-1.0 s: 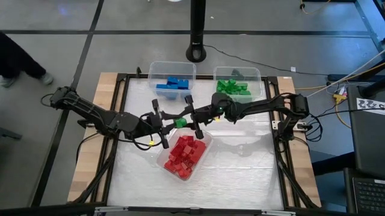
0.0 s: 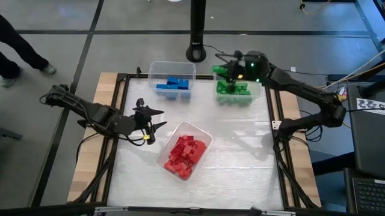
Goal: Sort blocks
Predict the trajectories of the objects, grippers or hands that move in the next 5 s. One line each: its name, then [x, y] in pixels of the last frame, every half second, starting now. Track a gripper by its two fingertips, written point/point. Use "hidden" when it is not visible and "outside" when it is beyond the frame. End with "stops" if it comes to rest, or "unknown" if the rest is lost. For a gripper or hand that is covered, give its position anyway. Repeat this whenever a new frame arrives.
green block: [220, 70] [232, 76] [232, 83] stops
robot's left gripper: [164, 112]/[167, 121] [165, 113]/[168, 121] [165, 113]/[168, 121] [165, 115]/[167, 124] [162, 110]/[163, 116] [156, 112]/[156, 112] [152, 111]/[152, 112] [151, 113]/[151, 113] [152, 116]/[152, 116] stops
robot's right gripper: [214, 74]/[216, 68] [235, 81]/[236, 76] [235, 86]/[237, 78] [238, 89]/[240, 76] [232, 102]/[231, 89] [235, 102]/[235, 101] [241, 104]/[242, 103] [242, 108]/[242, 107] [240, 112]/[240, 112] [243, 107]/[244, 107] [242, 109]/[242, 108]

